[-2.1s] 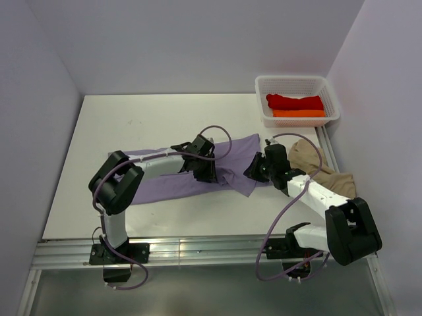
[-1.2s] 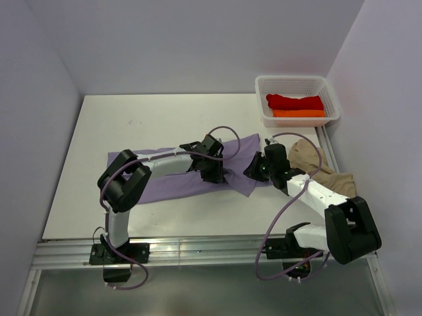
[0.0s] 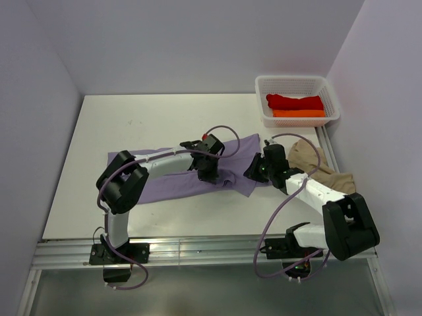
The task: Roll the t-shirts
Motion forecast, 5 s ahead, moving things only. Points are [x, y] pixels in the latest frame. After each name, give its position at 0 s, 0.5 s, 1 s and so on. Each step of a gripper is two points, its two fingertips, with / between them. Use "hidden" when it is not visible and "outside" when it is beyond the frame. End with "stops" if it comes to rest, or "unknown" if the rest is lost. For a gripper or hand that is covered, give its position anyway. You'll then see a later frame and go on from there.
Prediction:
purple t-shirt: [191, 171] [190, 171] [189, 171] [189, 171] [189, 171] [188, 171] [187, 172] [186, 171] [187, 168] [185, 162] [185, 158]
robot's left gripper: [215, 182]/[215, 182] [214, 180]/[214, 180] [210, 182]/[210, 182] [211, 183]/[211, 183] [210, 184]/[210, 184] [202, 182]/[208, 182] [148, 152]/[148, 152] [137, 168]/[137, 168] [137, 169]/[137, 169] [150, 180]/[150, 180] [156, 185]/[156, 185]
robot's right gripper: [244, 174]/[246, 175] [243, 176]/[248, 177] [245, 182]/[252, 185] [245, 190]/[251, 193] [251, 193]/[252, 193] [249, 190]/[256, 192] [244, 181]/[244, 181] [240, 181]/[240, 181] [237, 168]/[237, 168] [233, 148]/[233, 148] [231, 135]/[231, 135]

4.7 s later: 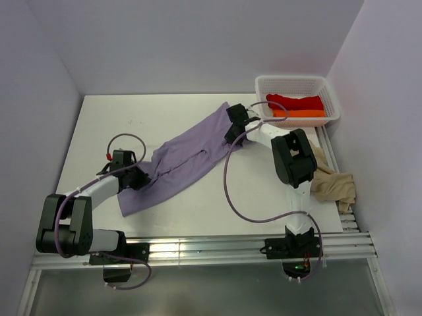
robot's left gripper: [150, 180]/[150, 180] [160, 192]/[160, 192] [142, 182]/[150, 171] [130, 180]/[137, 172] [133, 185]/[134, 184] [138, 195]/[138, 195] [142, 200]/[145, 198] [143, 165]/[154, 156] [167, 129]/[180, 123] [174, 135]/[184, 131] [179, 131]/[179, 131]
robot's right gripper: [230, 142]/[230, 142] [231, 132]/[231, 132] [230, 128]/[230, 128] [230, 126]/[230, 126] [230, 126]/[230, 126] [229, 122]/[229, 122] [226, 118]/[229, 120] [227, 124]/[236, 129] [219, 143]/[228, 150] [219, 142]/[223, 146] [218, 142]/[218, 142]

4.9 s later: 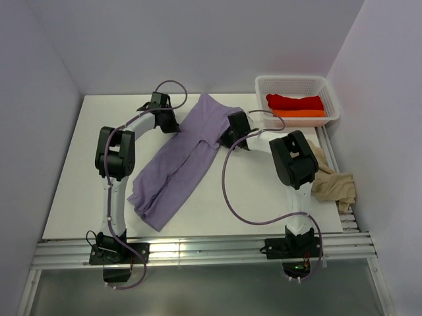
purple t-shirt: [183, 158] [174, 162] [175, 162] [182, 158] [182, 158] [182, 158] [182, 158] [187, 159] [194, 159] [196, 160] [198, 160]
robot's left gripper: [179, 131]/[179, 131] [160, 137]/[160, 137] [163, 140]/[163, 140] [168, 132]/[170, 130] [149, 157]/[157, 151] [143, 178]/[152, 170] [142, 176]/[156, 164] [146, 179]/[160, 168] [162, 192]/[178, 183] [166, 209]/[183, 201] [162, 219]/[174, 213]
robot's right gripper: [218, 142]/[218, 142] [203, 139]/[203, 139] [209, 139]/[209, 139] [214, 123]/[220, 127] [214, 149]/[225, 152] [196, 201]/[207, 202] [183, 215]/[192, 217] [199, 219]/[199, 219] [229, 216]/[229, 216] [228, 214]/[234, 215] [231, 206]/[235, 207]

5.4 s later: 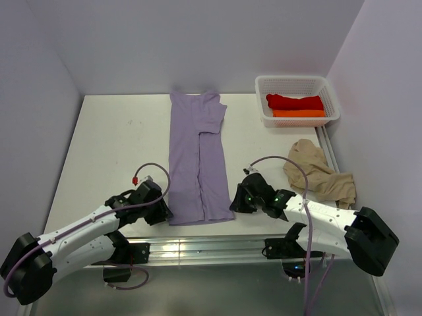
purple t-shirt: [198, 160] [198, 160] [198, 160] [198, 160] [197, 159] [197, 151] [197, 143] [197, 142] stops
robot's left gripper: [165, 218]/[172, 215] [166, 220]/[171, 217] [164, 221]/[171, 218] [169, 220]/[169, 220] [173, 213]/[173, 213] [168, 184]/[168, 184] [167, 170]/[167, 170] [168, 162]/[168, 162] [167, 157]/[167, 157] [170, 154]/[170, 154] [159, 154]/[168, 148]
robot's right gripper: [230, 208]/[232, 208] [227, 215]/[231, 216] [226, 215]/[232, 216] [228, 220]/[228, 220] [222, 209]/[222, 209] [222, 187]/[222, 187] [220, 170]/[220, 170] [220, 161]/[220, 161] [220, 158]/[220, 158] [222, 155]/[222, 156] [225, 149]/[235, 153]

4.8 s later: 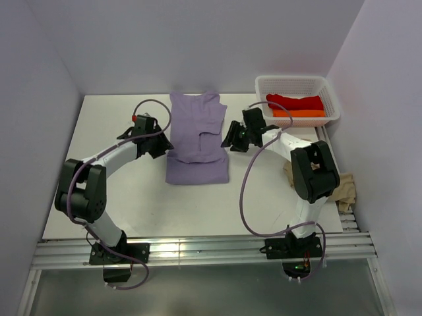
robot's left gripper: [165, 152]/[173, 147] [159, 168]/[166, 163] [163, 175]/[169, 172] [166, 174]/[172, 171] [169, 176]/[174, 174] [168, 180]/[173, 178] [168, 181]/[173, 179] [171, 182]/[171, 182] [170, 167]/[170, 167] [169, 186]/[169, 186] [169, 188]/[169, 188]
robot's right gripper: [222, 146]/[230, 150] [229, 163]/[237, 166] [222, 174]/[229, 175] [224, 178]/[225, 178] [225, 177]/[225, 177] [226, 177]/[226, 177] [225, 176]/[225, 176] [226, 176]/[226, 176] [225, 166]/[225, 166] [231, 185]/[231, 185] [232, 185]/[232, 185]

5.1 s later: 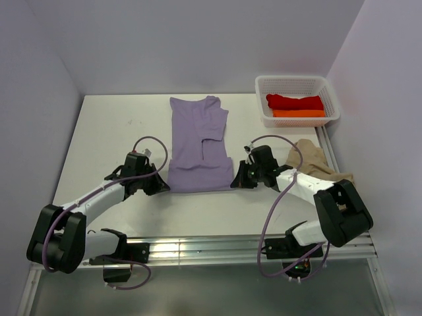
robot's left gripper: [169, 188]/[169, 188] [169, 172]/[169, 172] [167, 168]/[167, 168] [167, 189]/[167, 189] [171, 174]/[171, 174] [168, 159]/[168, 159] [168, 145]/[168, 145] [169, 140]/[169, 140] [163, 140]/[173, 132] [174, 139]/[180, 134] [180, 147]/[182, 145]
robot's right gripper: [232, 186]/[232, 186] [229, 171]/[229, 171] [230, 169]/[230, 169] [234, 184]/[234, 184] [232, 173]/[232, 173] [228, 159]/[228, 159] [226, 144]/[226, 144] [227, 140]/[227, 140] [228, 136]/[237, 140] [225, 142]/[225, 142] [219, 146]/[219, 146]

